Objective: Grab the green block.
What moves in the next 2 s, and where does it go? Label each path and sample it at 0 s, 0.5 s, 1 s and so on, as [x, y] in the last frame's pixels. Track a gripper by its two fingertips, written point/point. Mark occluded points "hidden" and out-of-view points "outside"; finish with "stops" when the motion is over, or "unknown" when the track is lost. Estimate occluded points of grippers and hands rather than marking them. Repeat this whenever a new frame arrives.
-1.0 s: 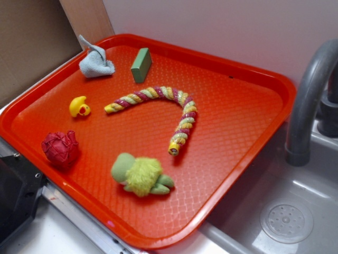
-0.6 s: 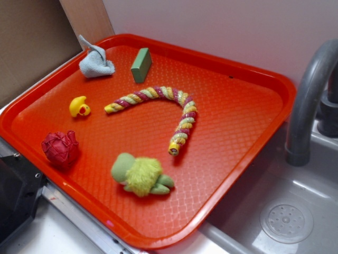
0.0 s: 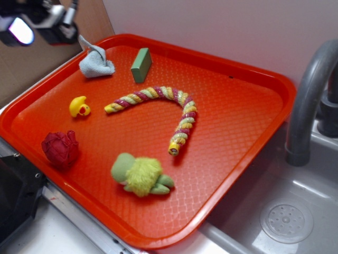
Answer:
robot's right gripper: [16, 29]/[51, 28] [80, 49]/[116, 43] [111, 55]/[145, 50] [126, 62]/[158, 60] [139, 61]/[155, 61]

